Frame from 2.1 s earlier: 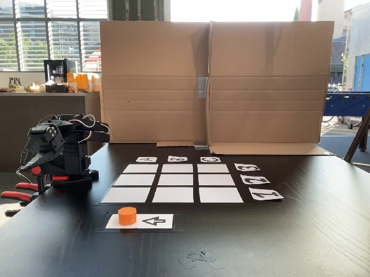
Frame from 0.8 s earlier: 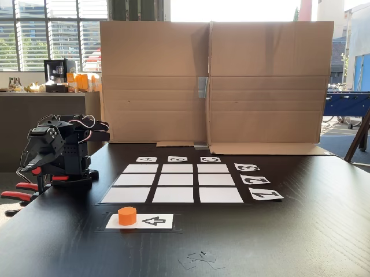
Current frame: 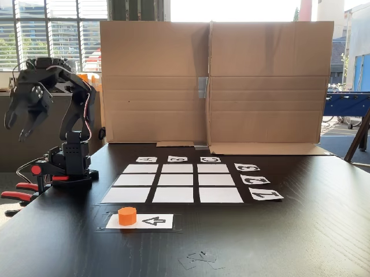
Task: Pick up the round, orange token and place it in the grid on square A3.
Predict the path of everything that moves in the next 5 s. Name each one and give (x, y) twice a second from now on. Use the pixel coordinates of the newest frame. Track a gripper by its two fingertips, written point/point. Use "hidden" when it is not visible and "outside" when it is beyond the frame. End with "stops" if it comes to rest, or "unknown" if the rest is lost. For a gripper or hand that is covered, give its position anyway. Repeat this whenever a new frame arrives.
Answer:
round orange token: (127, 216) (127, 216) (127, 216) (127, 216) (127, 216) (127, 216) (127, 216) (127, 215) (127, 212) (127, 197) (129, 156)
black robot gripper: (21, 141)/(8, 129) (29, 140)/(22, 119) (58, 155)/(68, 139) (83, 172)/(110, 155) (96, 186)/(134, 172) (103, 200)/(145, 190) (111, 210)/(154, 201) (115, 216)/(148, 210) (116, 216)/(135, 216) (116, 201)/(136, 198) (120, 161)/(140, 154)

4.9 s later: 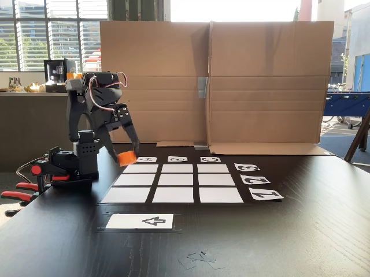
round orange token: (127, 158) (142, 143) (143, 143) (138, 148) (138, 153) (138, 159) (138, 165) stops
black robot gripper: (117, 163)/(138, 156) (138, 146)/(152, 141) (142, 145)/(150, 141) (140, 151)/(141, 147) (140, 156)/(140, 152) (140, 161)/(140, 157) (140, 167)/(140, 163) (149, 148)/(152, 134) (159, 125)/(166, 101) (131, 120)/(138, 95) (59, 134)/(62, 122)

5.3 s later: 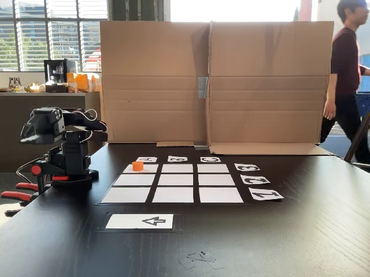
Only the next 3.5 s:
black robot gripper: (20, 142)/(21, 136) (19, 165)/(19, 160) (23, 168)/(21, 164) stops

